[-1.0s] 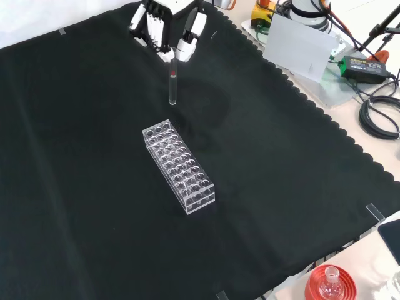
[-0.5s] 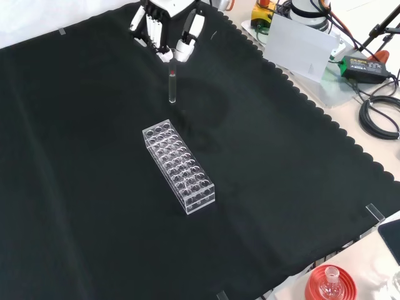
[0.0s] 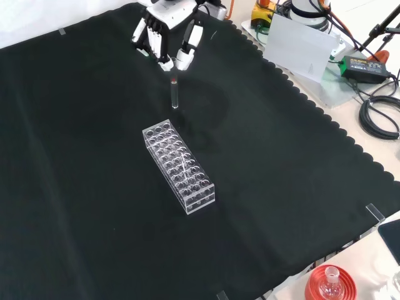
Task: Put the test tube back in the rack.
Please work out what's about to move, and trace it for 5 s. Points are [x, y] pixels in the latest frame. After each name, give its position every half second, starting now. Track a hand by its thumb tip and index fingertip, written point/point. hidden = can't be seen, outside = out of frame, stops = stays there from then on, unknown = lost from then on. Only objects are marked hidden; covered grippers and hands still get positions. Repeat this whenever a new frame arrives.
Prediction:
clear glass test tube: [174, 84] [171, 92] [170, 97] [169, 99] [170, 103] [167, 104] [162, 104] [164, 106] [165, 107] stops
white and black robot hand: [178, 66]/[170, 68] [174, 76]/[166, 79] [172, 81]/[164, 83] [171, 83]/[163, 85] [171, 88]/[163, 90] [168, 89]/[160, 91] [164, 89]/[156, 91] [166, 91]/[158, 93] [168, 92]/[160, 95] [169, 94]/[161, 96] [169, 95]/[161, 97]

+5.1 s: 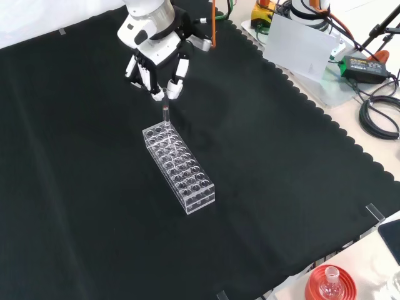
clear glass test tube: [166, 110] [166, 112] [167, 115] [168, 118] [168, 118] [168, 118] [169, 119] [169, 121] [170, 123] [170, 126] [171, 129]
white and black robot hand: [169, 96]/[161, 97] [170, 97]/[162, 100] [171, 100]/[162, 102] [172, 104]/[164, 106] [172, 104]/[164, 107] [172, 105]/[164, 107] [174, 106]/[166, 109] [174, 108]/[166, 111] [174, 110]/[166, 113] [174, 114]/[166, 116] [174, 116]/[162, 121]

